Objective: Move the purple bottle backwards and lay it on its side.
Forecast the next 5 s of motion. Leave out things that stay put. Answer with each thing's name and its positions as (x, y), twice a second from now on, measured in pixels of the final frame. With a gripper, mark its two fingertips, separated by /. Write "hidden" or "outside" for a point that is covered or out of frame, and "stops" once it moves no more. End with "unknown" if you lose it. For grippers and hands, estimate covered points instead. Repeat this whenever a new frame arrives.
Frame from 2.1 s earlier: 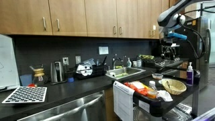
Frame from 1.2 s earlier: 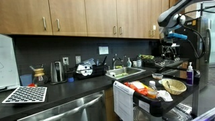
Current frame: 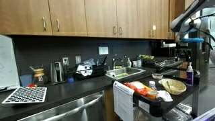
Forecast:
gripper: (187, 62)/(177, 62) (193, 64)/(182, 65) (193, 67)/(182, 69) (193, 66)/(182, 68) (194, 62)/(185, 66) (191, 61)/(187, 65) (187, 62)/(185, 66) (187, 65)/(187, 69) (189, 67)/(189, 72) (187, 70)/(187, 74) (190, 70)/(191, 74)

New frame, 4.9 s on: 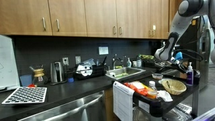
purple pump bottle: (190, 76) (190, 76) (190, 76) (190, 74) (185, 69) (174, 65) (163, 60) (157, 63) (150, 66) (144, 70) (146, 73)
gripper: (189, 70)/(190, 74) (193, 70)/(194, 74) (196, 72)/(196, 74) (195, 71)/(195, 74) (194, 65)/(192, 67) (189, 59)/(186, 61) (170, 60)/(166, 62) (152, 64)/(147, 65) (145, 70)/(141, 70) (143, 73)/(139, 72) (145, 76)/(141, 75)

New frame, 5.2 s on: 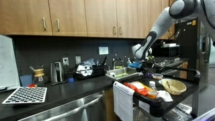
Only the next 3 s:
purple pump bottle: (146, 75) (147, 77) (147, 79) stops
gripper: (145, 77)/(142, 76) (145, 79)/(142, 78) (146, 80)/(142, 78) (147, 79)/(141, 77) (145, 74)/(138, 72) (147, 67)/(139, 66) (151, 63)/(143, 63)

